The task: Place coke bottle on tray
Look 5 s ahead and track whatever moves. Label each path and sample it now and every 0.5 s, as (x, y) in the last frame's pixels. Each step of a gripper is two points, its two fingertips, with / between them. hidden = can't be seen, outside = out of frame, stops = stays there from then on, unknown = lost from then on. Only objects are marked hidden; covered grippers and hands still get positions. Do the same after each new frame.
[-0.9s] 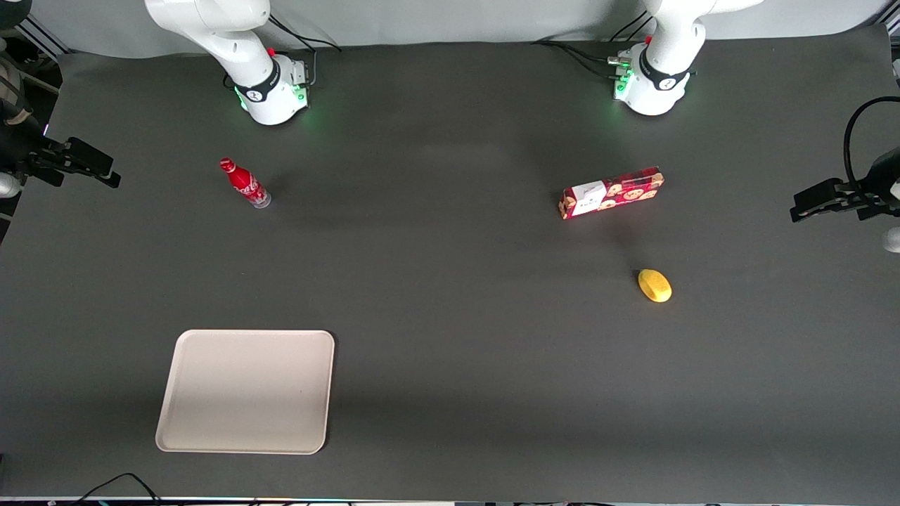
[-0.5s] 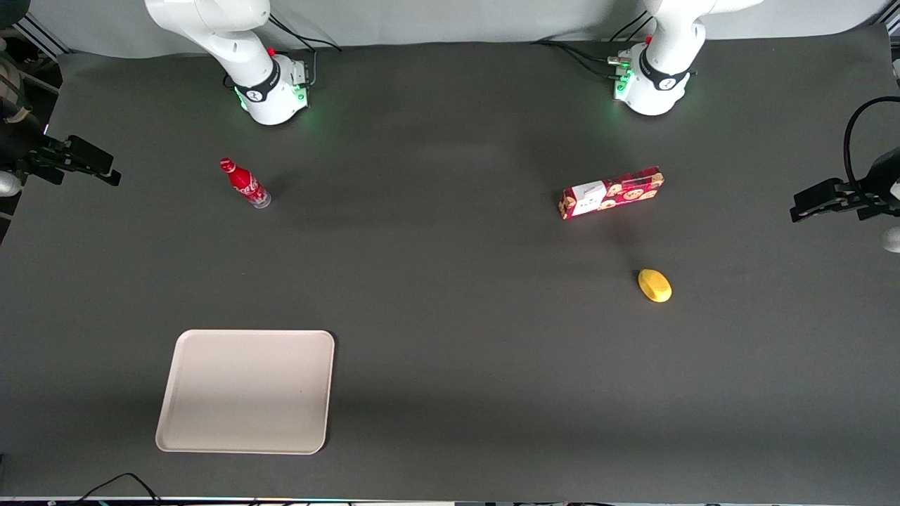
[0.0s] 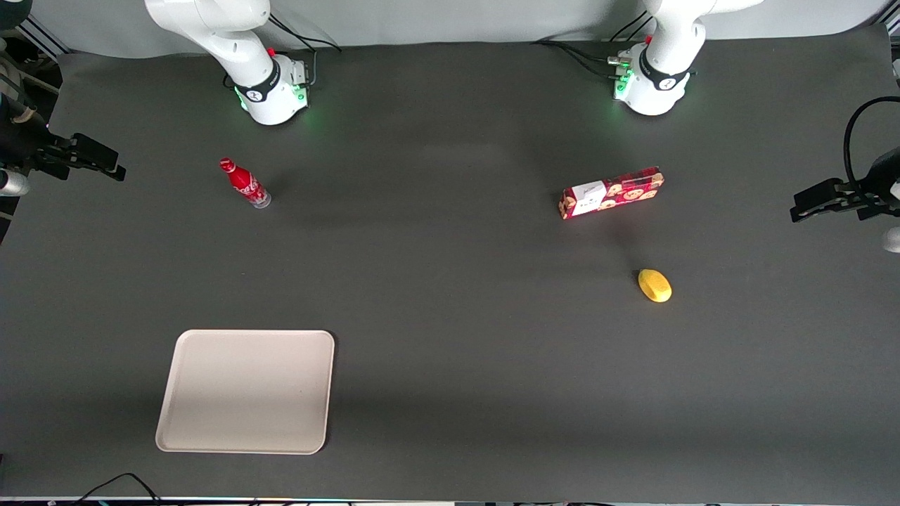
red coke bottle: (246, 184) (246, 184) (246, 184) (246, 184) (246, 184) (246, 184) (246, 184) (246, 184) (246, 183) (241, 179) (216, 170)
gripper: (71, 176)/(122, 177) (110, 169)/(158, 169) (165, 164)/(206, 164) (191, 170)/(228, 171) (201, 169)/(236, 172) (207, 171)/(240, 176) (215, 171)/(249, 177) (222, 172)/(247, 177) (229, 173)/(242, 176) (225, 167)/(239, 170) (193, 157)/(210, 159)

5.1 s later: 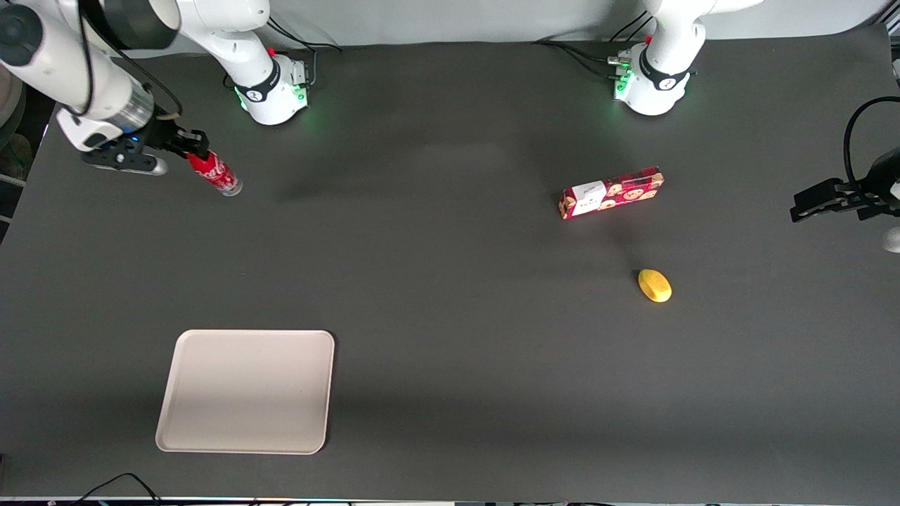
red coke bottle: (212, 169) (178, 165) (152, 216) (145, 302) (165, 332) (177, 351) stops
gripper: (187, 155)/(205, 156) (144, 143)/(164, 144) (116, 207)/(137, 205) (117, 302)/(136, 298) (141, 345)/(159, 340) (153, 352)/(170, 347) (141, 360)/(171, 350) (134, 358)/(175, 350) (102, 300)/(148, 298) (112, 206)/(159, 207) (127, 209)/(174, 216)

